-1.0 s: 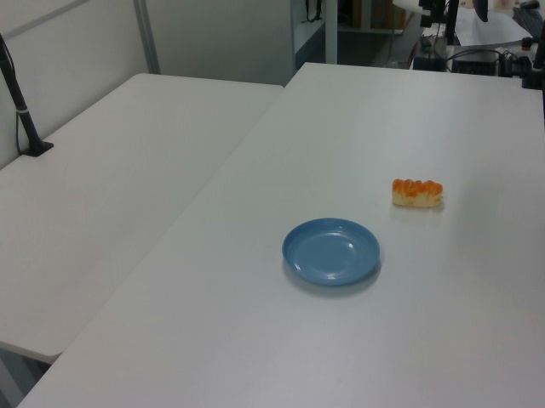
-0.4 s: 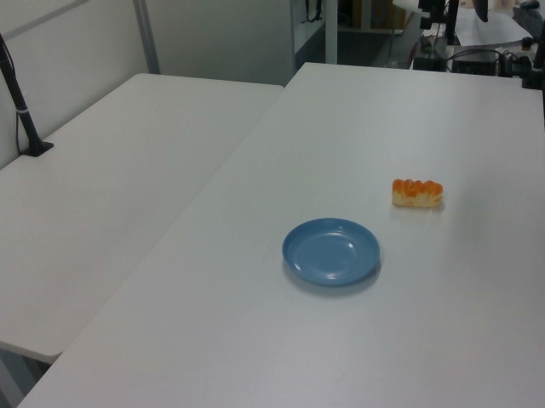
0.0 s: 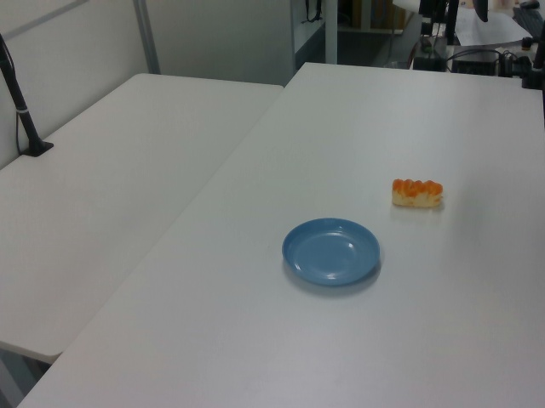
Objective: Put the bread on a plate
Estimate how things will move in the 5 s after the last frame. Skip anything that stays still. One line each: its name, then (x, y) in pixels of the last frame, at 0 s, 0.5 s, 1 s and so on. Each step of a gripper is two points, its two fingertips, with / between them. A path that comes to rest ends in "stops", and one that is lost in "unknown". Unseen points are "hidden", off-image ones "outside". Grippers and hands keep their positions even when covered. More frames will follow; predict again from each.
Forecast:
orange-topped bread: (417, 193) (417, 193) (417, 193) (417, 193) (417, 193) (417, 194) (401, 179) (374, 163) (353, 207) (342, 228) (338, 241)
gripper: (439, 22)/(427, 36) (433, 61)/(427, 76) (422, 123)/(419, 141) (432, 147)/(428, 166) (424, 176)/(420, 196) (420, 187)/(417, 204) (406, 180)/(403, 189) (380, 160)/(373, 170) (359, 204)/(350, 215) (348, 223)/(337, 235) (345, 222)/(324, 241)

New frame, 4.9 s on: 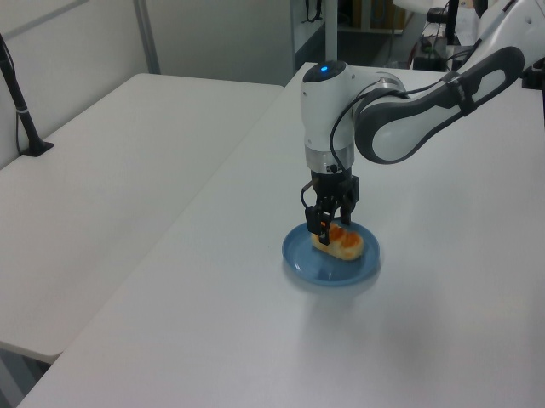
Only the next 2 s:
gripper: (345, 223)/(326, 241) (338, 196)/(314, 213) (399, 65)/(384, 82) (435, 17)/(423, 33) (429, 17)/(414, 33)

